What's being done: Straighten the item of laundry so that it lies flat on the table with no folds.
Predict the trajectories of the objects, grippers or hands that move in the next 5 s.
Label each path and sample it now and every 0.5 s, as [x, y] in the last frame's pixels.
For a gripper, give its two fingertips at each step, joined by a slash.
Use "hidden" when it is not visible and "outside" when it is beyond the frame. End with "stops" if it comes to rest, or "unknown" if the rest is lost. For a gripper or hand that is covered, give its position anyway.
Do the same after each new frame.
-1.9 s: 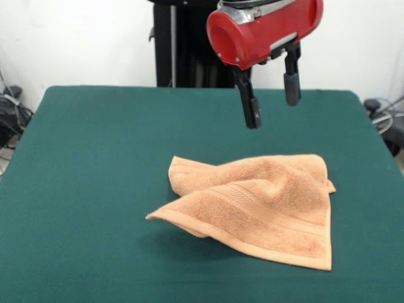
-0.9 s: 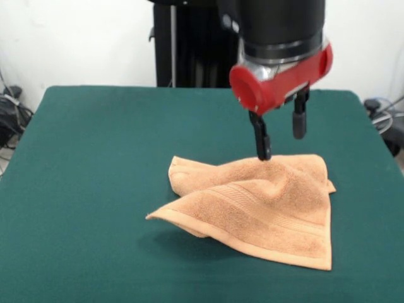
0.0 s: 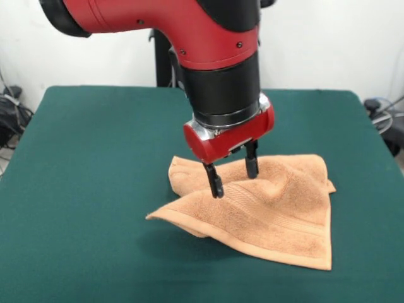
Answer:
gripper: [251, 178]/[227, 192] [248, 172]/[223, 187] [242, 166]/[215, 181] [229, 174]/[200, 189] [213, 181]/[182, 195] [199, 193]/[168, 207] [190, 204]/[159, 217] [191, 212]/[161, 226] [193, 220]/[164, 234] [197, 226]/[169, 240] [203, 216]/[179, 230]

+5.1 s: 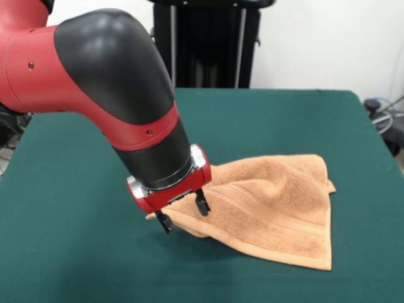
gripper: [204, 215]/[179, 229] [205, 211]/[182, 226] [204, 214]/[180, 228] [199, 213]/[175, 227] [197, 212]/[173, 226] [198, 212]/[173, 226] [201, 214]/[177, 229] [203, 221]/[180, 235] [204, 225]/[181, 239] stops

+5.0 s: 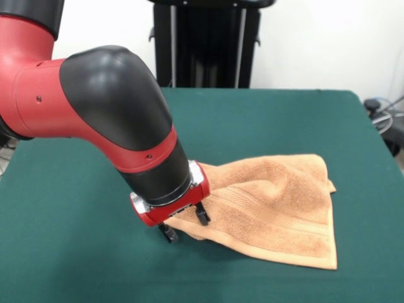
orange towel: [262, 208] [262, 208] [262, 208] [263, 206] [265, 200] [267, 195] [267, 192] stops
gripper: [204, 225]/[181, 239] [204, 225]/[181, 239] [204, 225]/[181, 239] [206, 222]/[183, 236] [216, 216]/[195, 230] [225, 209]/[205, 224] [222, 205]/[202, 220] [231, 201]/[211, 217] [232, 201]/[212, 217] [228, 204]/[216, 214] [222, 209]/[222, 209]

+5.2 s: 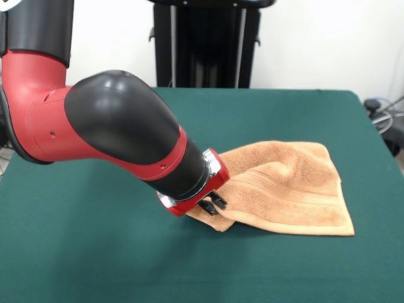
orange towel: [269, 190] [269, 190] [270, 190] [270, 190] [270, 191] [271, 191] [271, 191] [271, 191] [270, 193] [268, 199] [265, 206]
gripper: [222, 209]/[222, 209] [222, 209]/[222, 209] [225, 209]/[225, 209] [228, 209]/[228, 209] [235, 210]/[235, 210] [237, 210]/[237, 210] [237, 209]/[237, 209] [237, 209]/[237, 209] [235, 211]/[235, 211] [228, 216]/[228, 216] [218, 224]/[218, 224]

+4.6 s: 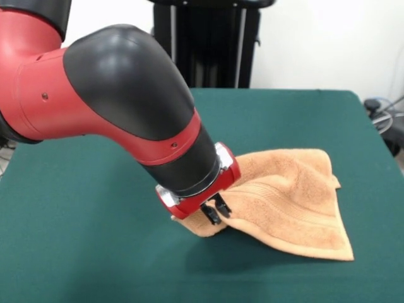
orange towel: [267, 200] [264, 207] [261, 217] [259, 221] [257, 224] [255, 227] [252, 231] [249, 235] stops
gripper: [235, 211]/[235, 211] [228, 216]/[228, 216] [218, 224]/[218, 224] [206, 233]/[206, 233] [196, 242]/[196, 242] [193, 244]/[193, 244] [189, 246]/[189, 246] [179, 253]/[179, 253] [171, 261]/[171, 261] stops

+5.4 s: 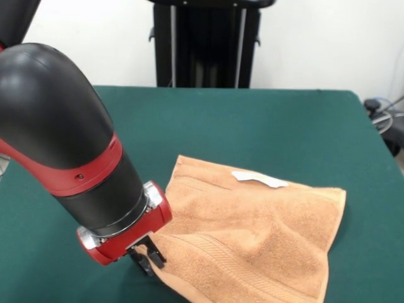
orange towel: [244, 240] [240, 244] [238, 245] [237, 245] [237, 245] [237, 245] stops
gripper: [159, 269]/[159, 269] [146, 270]/[146, 270] [141, 270]/[141, 270] [139, 271]/[139, 271] [138, 270]/[138, 270] [137, 270]/[137, 270] [133, 271]/[133, 271] [133, 271]/[133, 271] [136, 268]/[129, 273] [143, 261]/[116, 280] [135, 260]/[108, 279]

